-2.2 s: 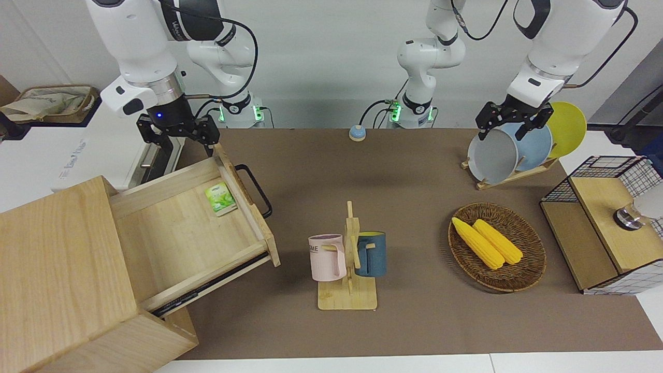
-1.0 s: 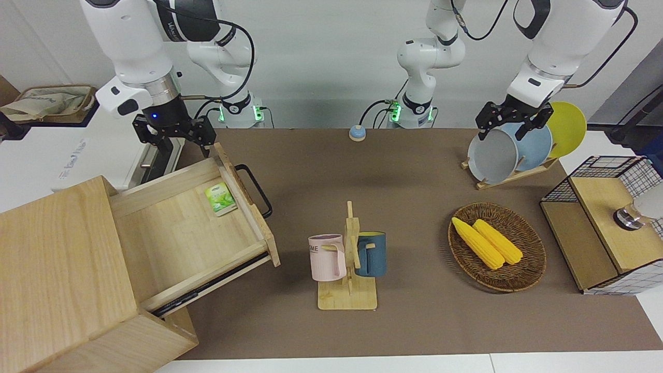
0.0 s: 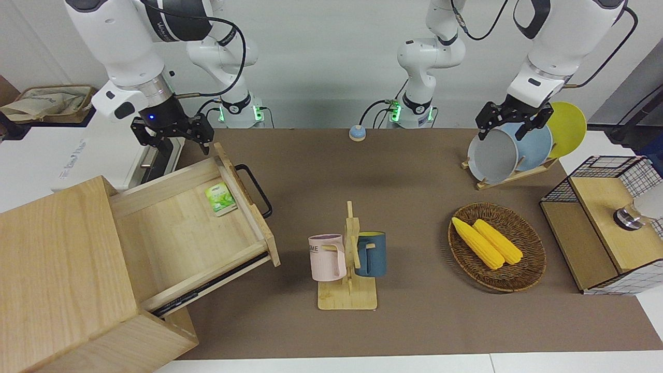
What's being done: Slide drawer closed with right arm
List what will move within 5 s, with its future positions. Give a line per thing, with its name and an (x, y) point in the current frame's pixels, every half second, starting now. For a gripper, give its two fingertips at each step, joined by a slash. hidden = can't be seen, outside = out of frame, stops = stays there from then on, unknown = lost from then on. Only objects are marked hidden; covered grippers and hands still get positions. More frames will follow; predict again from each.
left gripper: (159, 148)/(206, 152) (169, 149)/(196, 153) (178, 150)/(187, 154) (177, 149)/(183, 151) (188, 145)/(192, 146) (223, 139)/(227, 140) (256, 147)/(260, 147) (281, 159)/(284, 159) (285, 169)/(288, 169) (283, 179)/(286, 178) (280, 189)/(283, 188)

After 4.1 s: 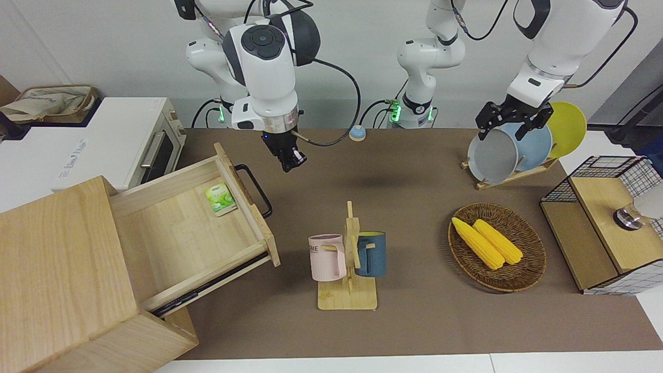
wooden drawer with black handle: (191, 229) (191, 229) (191, 229) (187, 231) (175, 236) (162, 242) (141, 252) (125, 259) (111, 265) (97, 272) (90, 275)
small green packet: (220, 199) (220, 199) (220, 199) (215, 201) (202, 207) (187, 213) (163, 223) hidden hidden hidden hidden
left gripper: (285, 171)/(288, 171) (282, 181)/(285, 181) (279, 192)/(283, 191) (271, 202)/(275, 201) (255, 213)/(259, 211) (238, 223)/(242, 222) (216, 233)/(220, 232) (201, 238)/(205, 237) (187, 243)/(191, 242) (174, 248)/(178, 247) (171, 250)/(175, 249)

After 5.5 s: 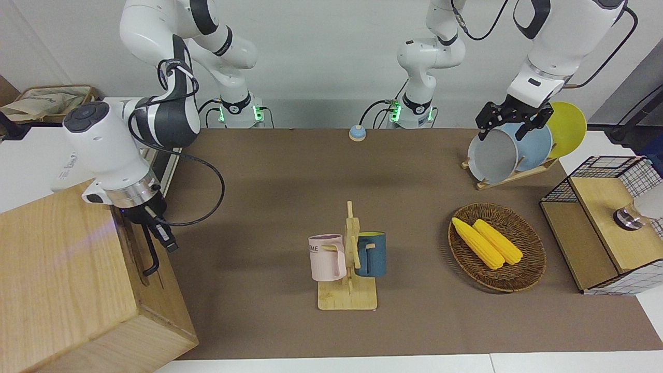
left gripper: (169, 251)/(173, 250) (209, 222)/(212, 222) (209, 188)/(212, 188) (193, 176)/(197, 176) (186, 173)/(191, 173) (180, 172)/(196, 172) (172, 170)/(206, 170) (167, 169)/(208, 169) stops

